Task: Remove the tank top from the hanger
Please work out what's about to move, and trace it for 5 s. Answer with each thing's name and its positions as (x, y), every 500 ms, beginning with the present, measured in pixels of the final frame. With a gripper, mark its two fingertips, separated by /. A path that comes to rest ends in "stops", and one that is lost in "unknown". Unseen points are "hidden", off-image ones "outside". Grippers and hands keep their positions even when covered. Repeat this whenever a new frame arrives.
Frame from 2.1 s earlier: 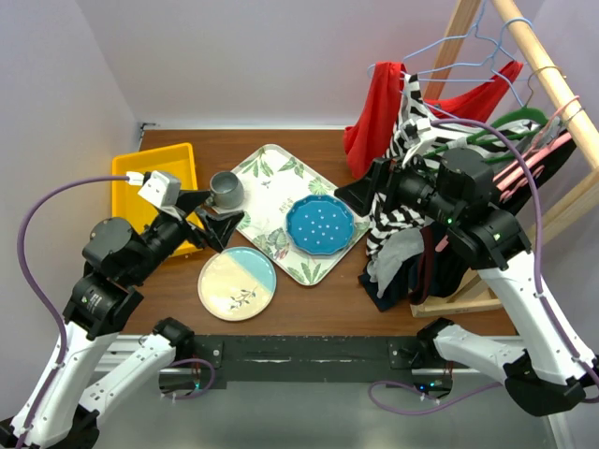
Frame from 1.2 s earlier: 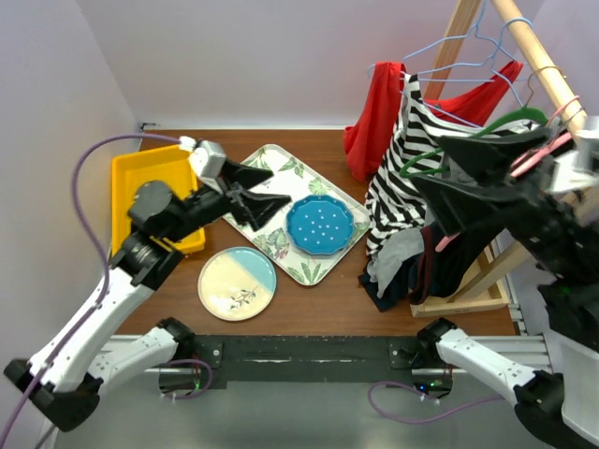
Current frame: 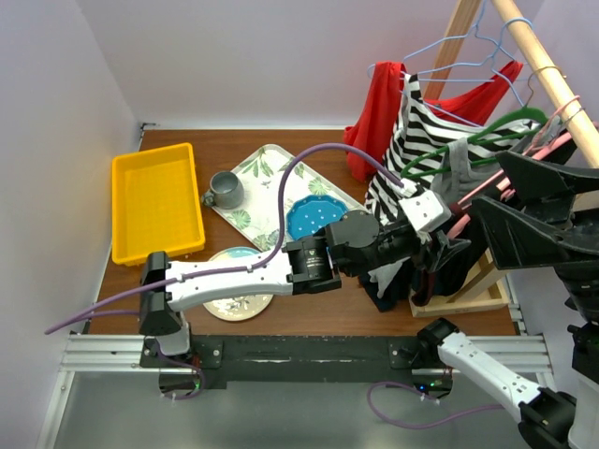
black tank top: (475, 229) (476, 228) (477, 227) (476, 226) (475, 225) (469, 224) (462, 224) (435, 230) (410, 237) (389, 243) (375, 245)
pink wavy plastic hanger: (521, 178) (522, 177) (523, 176) (523, 174) (522, 171) (516, 165) (508, 162) (474, 173) (437, 183) (402, 187) (383, 191)
navy tank top with maroon trim: (431, 248) (431, 248) (431, 248) (431, 248) (430, 248) (428, 245) (426, 240) (420, 214) (424, 198) (441, 203) (445, 206)
pink wire hanger: (531, 154) (531, 154) (531, 154) (529, 153) (527, 152) (522, 151) (517, 149) (507, 139) (502, 133) stops
robot's left gripper: (453, 216)/(469, 240) (463, 217)/(472, 230) (471, 218)/(482, 234) (472, 218)/(474, 221) (467, 211)/(470, 215) (453, 209)/(456, 213) (436, 211)/(439, 215) (392, 221)/(395, 225) (345, 236)/(348, 240) (336, 240)/(338, 243) (307, 243)/(309, 246)
robot's right gripper: (472, 185)/(496, 146) (474, 187)/(498, 147) (474, 186)/(497, 147) (469, 185)/(492, 148) (469, 185)/(491, 148) (465, 184)/(487, 148) (458, 182)/(480, 148) (428, 181)/(451, 156) (409, 177)/(434, 160) (412, 174)/(439, 156) (386, 164)/(410, 149)

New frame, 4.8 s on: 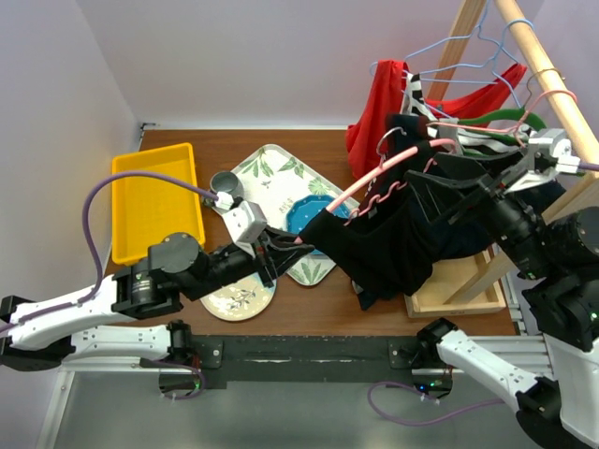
black tank top: (376, 243) (372, 249) (372, 252) (373, 255) (373, 258) (373, 257) (373, 259) (374, 259) (373, 258) (372, 256) (369, 250)
pink wavy plastic hanger: (386, 189) (378, 196) (373, 203) (368, 209) (364, 214) (362, 213) (360, 218) (361, 218) (362, 217) (365, 213) (369, 203)
robot's left gripper: (311, 240)/(314, 244) (306, 247)/(309, 250) (308, 248)/(310, 252) (299, 235)/(314, 261) (313, 234)/(323, 250) (312, 234)/(313, 235) (313, 237)/(313, 237) (311, 231)/(319, 243) (318, 238)/(318, 238) (298, 227)/(309, 240) (283, 219)/(294, 222)
robot's right gripper: (405, 167)/(432, 151) (362, 164)/(381, 153) (368, 166)/(368, 166) (367, 175)/(367, 175) (366, 179)/(366, 179) (366, 179)/(366, 179) (364, 182)/(364, 182) (364, 183)/(364, 183) (365, 184)/(365, 184) (370, 179)/(370, 179) (373, 163)/(373, 163)

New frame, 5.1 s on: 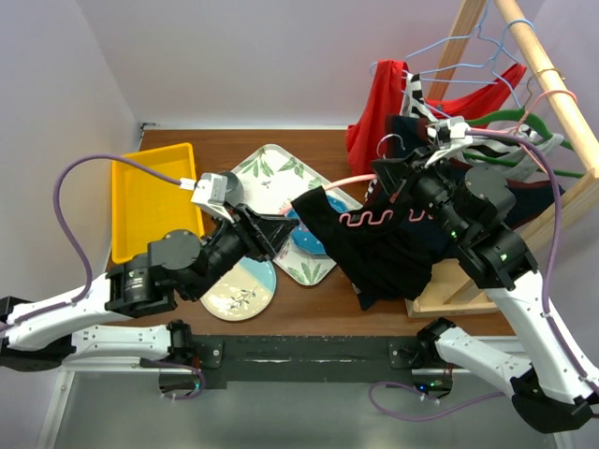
black tank top: (369, 248) (369, 246) (368, 246) (363, 247) (351, 246) (354, 252) (356, 257) (342, 255) (319, 249) (295, 243) (282, 261)
pink wavy plastic hanger: (370, 200) (369, 198) (369, 203) (370, 208) (372, 206) (364, 197) (356, 187) (357, 189) (359, 196) (361, 203) (366, 210)
robot's left gripper: (285, 217)/(297, 219) (289, 205)/(309, 207) (294, 199)/(310, 202) (286, 202)/(286, 202) (230, 214)/(230, 214) (246, 229)/(246, 229) (266, 236)/(266, 236) (289, 250)/(289, 250) (294, 248)/(294, 248) (188, 156)/(188, 156) (223, 186)/(223, 186)
robot's right gripper: (374, 161)/(374, 161) (376, 161)/(376, 161) (379, 166)/(379, 166) (381, 173)/(381, 173) (400, 169)/(400, 169) (404, 154)/(404, 154) (409, 148)/(409, 148) (422, 150)/(422, 150) (424, 157)/(424, 157) (426, 163)/(426, 163) (430, 172)/(430, 172)

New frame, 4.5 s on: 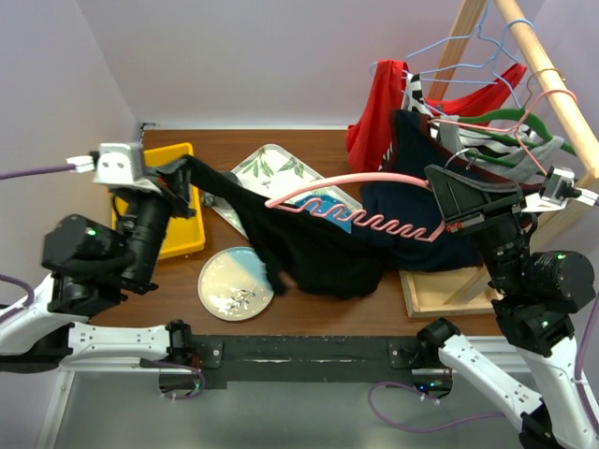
black tank top: (295, 243) (282, 261) (270, 278) (253, 270) (255, 268) (256, 268) (256, 268) (257, 269) (214, 227) (155, 205) (140, 204)
pink wavy plastic hanger: (361, 203) (366, 210) (371, 218) (375, 223) (376, 228) (378, 229) stops
robot's left gripper: (189, 156)/(189, 156) (222, 185)/(222, 185) (185, 180)/(185, 180) (134, 156)/(134, 156) (147, 183)/(169, 172) (225, 248)/(248, 236) (232, 278)/(254, 266) (244, 268)/(244, 268) (176, 186)/(176, 186) (89, 147)/(89, 147) (123, 153)/(123, 153)
robot's right gripper: (426, 163)/(426, 163) (430, 171)/(430, 171) (428, 177)/(428, 177) (438, 184)/(438, 184) (439, 189)/(439, 189) (443, 192)/(443, 192) (444, 194)/(444, 194) (447, 196)/(447, 196) (447, 195)/(447, 195) (446, 195)/(446, 195) (441, 195)/(441, 195)

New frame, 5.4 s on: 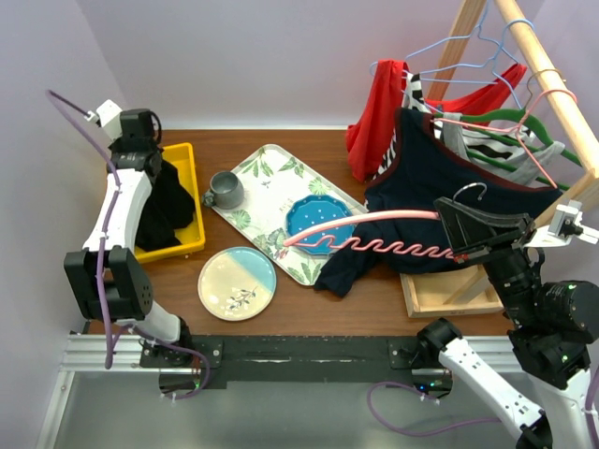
pink wavy plastic hanger: (376, 234) (372, 235) (360, 241) (358, 237) (355, 233) (361, 227) (380, 222) (426, 208) (468, 194) (491, 183) (510, 178)
robot's left gripper: (141, 156)/(141, 156) (133, 216)/(149, 200) (151, 163)/(183, 151) (244, 197)/(258, 217) (269, 223)/(273, 251) (281, 241)/(282, 243) (304, 240)/(305, 243) (355, 223)/(356, 226) (390, 204)/(390, 207) (417, 185)/(417, 188) (441, 187)/(441, 190)
robot's right gripper: (436, 195)/(436, 195) (428, 195)/(428, 195) (389, 199)/(389, 199) (369, 200)/(369, 200) (361, 195)/(361, 195) (361, 192)/(361, 192) (371, 179)/(398, 167) (442, 168)/(463, 139) (414, 189)/(433, 156) (385, 223)/(396, 181) (392, 251)/(402, 201)

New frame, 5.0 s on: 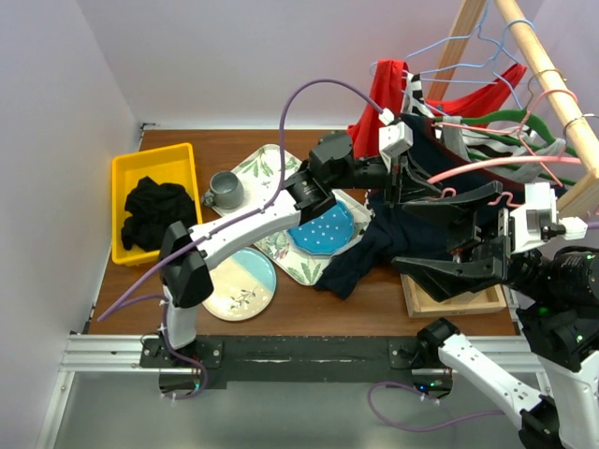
pink wavy plastic hanger: (511, 179) (501, 176) (501, 168) (499, 180) (497, 184) (496, 181) (496, 181) (496, 183) (497, 189) (502, 194) (507, 198)
navy tank top with maroon trim: (431, 213) (431, 213) (431, 213) (431, 214) (431, 217) (431, 228) stops
pink wire hanger: (507, 138) (507, 138) (507, 138) (507, 139) (507, 142) (511, 147) (509, 145) (508, 145) (509, 146) (511, 150) (513, 153)
robot's left gripper: (441, 188)/(441, 191) (424, 165)/(432, 189) (401, 86)/(414, 115) (412, 108)/(421, 137) (413, 132)/(416, 151) (428, 161)/(429, 168) (417, 153)/(422, 173) (411, 168)/(413, 180) (401, 165)/(405, 191) (405, 169)/(409, 193) (423, 173)/(423, 174)
robot's right gripper: (392, 250)/(402, 201) (411, 234)/(426, 188) (429, 235)/(443, 186) (429, 235)/(442, 186) (424, 233)/(438, 186) (423, 230)/(438, 185) (429, 233)/(444, 187) (430, 231)/(444, 185) (423, 228)/(437, 185) stops

